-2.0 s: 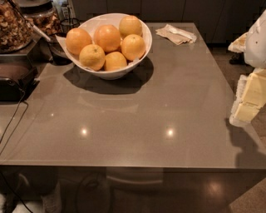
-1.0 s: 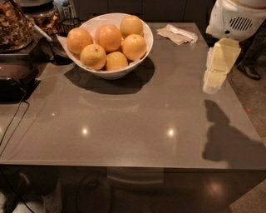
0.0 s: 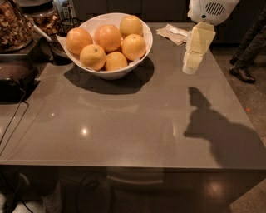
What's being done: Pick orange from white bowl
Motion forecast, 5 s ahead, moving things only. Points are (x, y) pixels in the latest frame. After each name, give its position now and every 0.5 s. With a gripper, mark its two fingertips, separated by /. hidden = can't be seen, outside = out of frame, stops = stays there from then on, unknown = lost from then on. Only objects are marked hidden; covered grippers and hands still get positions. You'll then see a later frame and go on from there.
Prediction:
robot gripper: (188, 71)/(188, 16) (172, 56)/(172, 6) (155, 46)/(156, 1) (148, 44)/(151, 1) (139, 42)/(140, 3) (130, 41)/(130, 7) (126, 41)/(125, 11) (120, 45)/(118, 16) (117, 47)/(115, 19) (115, 48)/(113, 20) (113, 50)/(112, 21)

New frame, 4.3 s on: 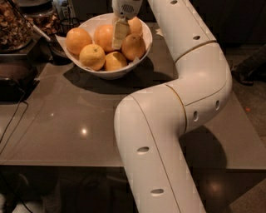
robot gripper: (116, 47)/(114, 20) (114, 49)/(112, 21) (112, 51)/(111, 22) (111, 52)/(110, 24) (110, 52)/(110, 25) stops

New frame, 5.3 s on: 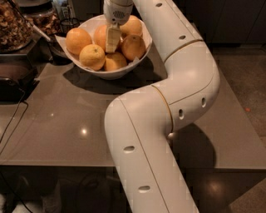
large orange: (107, 38) (107, 38) (107, 38) (108, 37) (108, 37) (108, 37) (107, 37) (107, 32) (106, 30) (106, 29) (108, 28)
robot gripper: (110, 51)/(110, 27) (110, 51)/(110, 27) (111, 55)/(110, 26) (112, 57)/(110, 25) (111, 55)/(110, 26) (110, 52)/(110, 26) (109, 51)/(109, 27) (108, 46)/(109, 23) (107, 44)/(108, 21) stops

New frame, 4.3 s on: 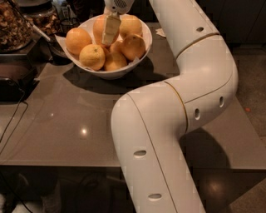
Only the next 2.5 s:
large orange: (106, 30) (107, 28) (109, 27) (112, 27) (115, 29) (118, 31)
robot gripper: (106, 43)/(107, 20) (106, 42)/(108, 19) (107, 41)/(109, 18) (107, 41)/(110, 17) (109, 43)/(112, 19) (111, 46)/(115, 20)

